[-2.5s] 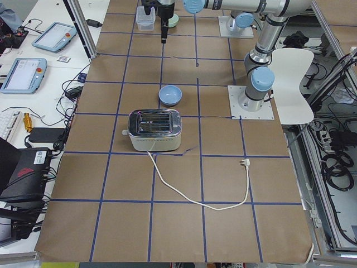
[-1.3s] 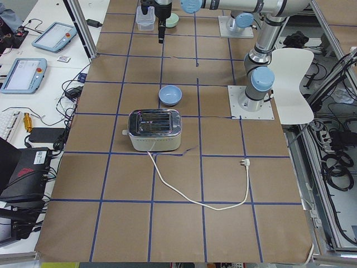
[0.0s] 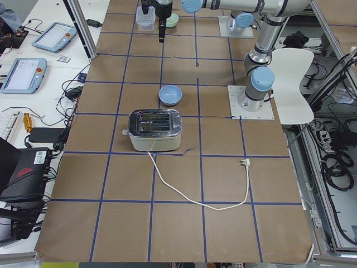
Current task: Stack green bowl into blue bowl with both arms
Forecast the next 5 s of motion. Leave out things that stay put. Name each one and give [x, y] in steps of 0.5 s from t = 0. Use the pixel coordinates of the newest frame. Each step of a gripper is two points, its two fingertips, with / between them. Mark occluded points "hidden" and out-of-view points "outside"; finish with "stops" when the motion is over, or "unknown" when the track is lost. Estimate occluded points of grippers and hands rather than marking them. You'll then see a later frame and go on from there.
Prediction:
blue bowl: [170, 95] [170, 95] [170, 95] [170, 95] [170, 95] [170, 93] [169, 88] [168, 76] [164, 55] [160, 54] [157, 52]
robot's left gripper: [162, 43]/[163, 33] [162, 44]/[163, 33] [163, 48]/[164, 37] [168, 88]/[169, 75] [173, 107]/[173, 95] [172, 112]/[173, 101] [174, 107]/[174, 106] [168, 87]/[168, 86] [167, 62]/[167, 61] [160, 54]/[160, 53] [158, 59]/[158, 58]
robot's right gripper: outside outside outside outside outside [174, 1]/outside [169, 13]/[171, 6] [169, 24]/[171, 17] [170, 29]/[172, 21] [171, 28]/[172, 25] [169, 23]/[169, 22]

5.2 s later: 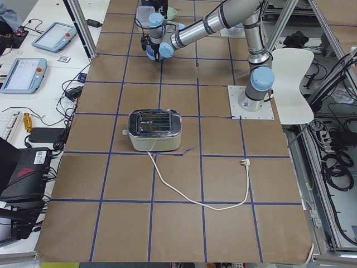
green bowl: [168, 14] [165, 9] [163, 8] [160, 18] [157, 27] [156, 35] [157, 42] [157, 47] [156, 48] stops
robot's left gripper: [158, 61]/[158, 60] [159, 59]/[159, 58] [157, 60]/[157, 54] [154, 60]/[155, 49] [163, 42]/[164, 31] [164, 41]/[165, 30] [165, 44]/[166, 33] stops
robot's right gripper: [167, 20]/[167, 20] [162, 12]/[163, 12] [160, 12]/[161, 12] [158, 19]/[159, 18] [154, 34]/[155, 33] [152, 45]/[153, 44] [153, 51]/[154, 51] [155, 54]/[156, 54] [152, 54]/[155, 50] [148, 40]/[153, 33] [148, 22]/[154, 15]

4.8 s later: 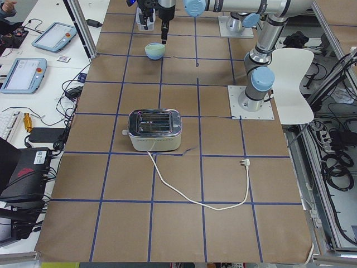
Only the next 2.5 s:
robot's right gripper: [147, 31]/[152, 24] [151, 10]/[156, 3] outside outside outside outside

